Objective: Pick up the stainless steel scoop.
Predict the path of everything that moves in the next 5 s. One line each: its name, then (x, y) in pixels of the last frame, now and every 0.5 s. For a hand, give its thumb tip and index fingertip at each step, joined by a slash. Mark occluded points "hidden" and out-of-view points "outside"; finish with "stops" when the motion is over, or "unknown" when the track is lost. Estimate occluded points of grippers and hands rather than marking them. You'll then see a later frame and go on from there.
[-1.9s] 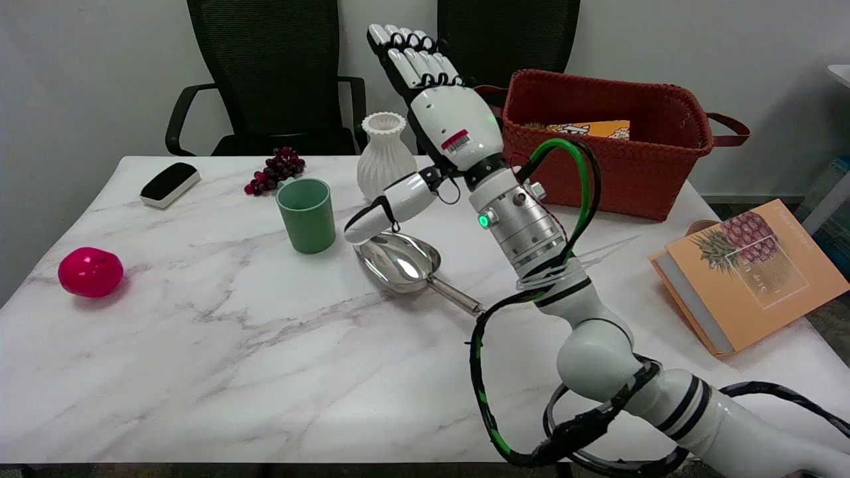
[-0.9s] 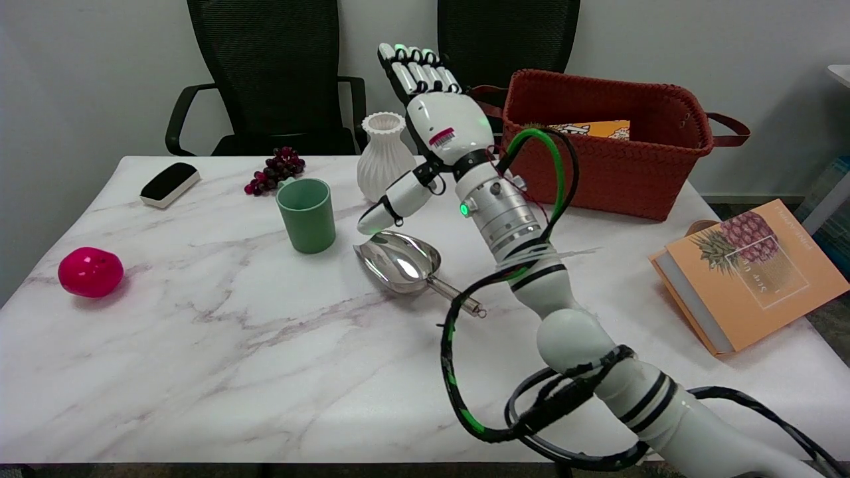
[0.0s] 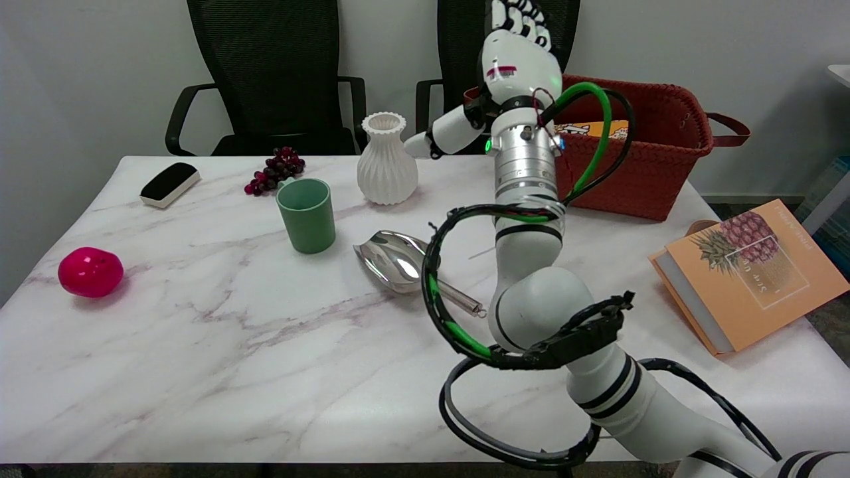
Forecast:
white robot hand: (405, 147)/(495, 0) (426, 150)/(513, 3) (424, 179)/(523, 35) (405, 219)/(502, 92) (396, 270)/(487, 146) (393, 311)/(477, 189) (391, 333)/(470, 211) (392, 348)/(468, 227) (396, 351)/(469, 233) (394, 347)/(469, 235) (393, 343)/(468, 241)

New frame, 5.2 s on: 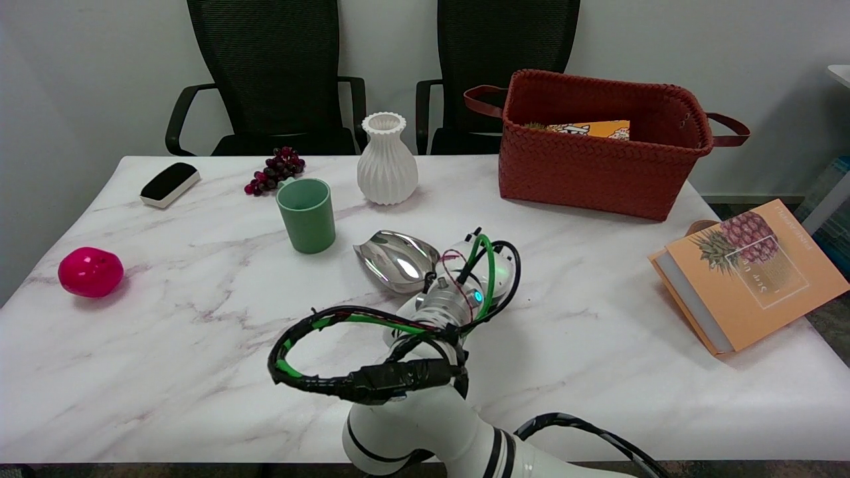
white robot hand: (393, 341)/(467, 244) (394, 340)/(466, 250) (402, 335)/(462, 259) (410, 328)/(458, 267) (416, 324)/(456, 272) (420, 321)/(454, 275) (422, 320)/(454, 276) (424, 318)/(450, 279) (424, 315)/(448, 281) (422, 314)/(445, 283) (420, 315)/(441, 287)

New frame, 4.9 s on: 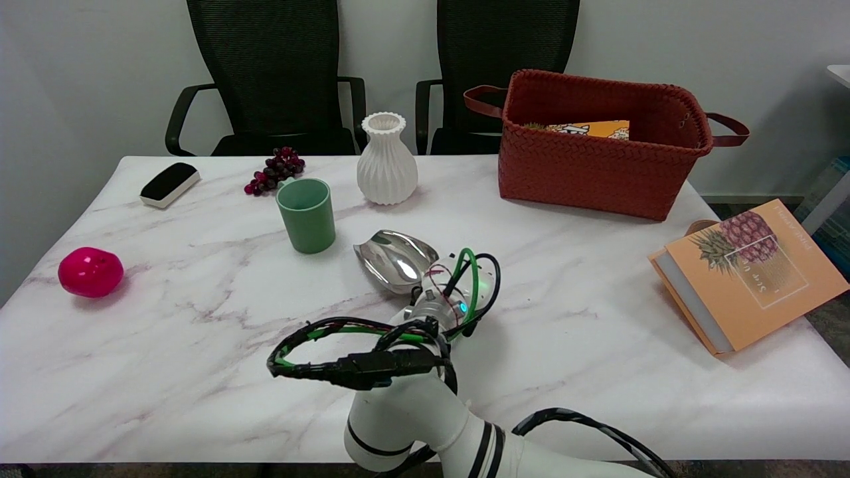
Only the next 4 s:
stainless steel scoop: (409, 270) (405, 271) (405, 271) (401, 268) (404, 262) (405, 254) (411, 235) (415, 206) (417, 179)
white robot hand: (420, 316)/(442, 287) (420, 312)/(437, 288) (420, 308)/(434, 289) (421, 305)/(436, 291) (421, 301)/(437, 288) (421, 296)/(438, 284) (423, 281)/(442, 270) (426, 259)/(447, 246) (429, 239)/(452, 226)

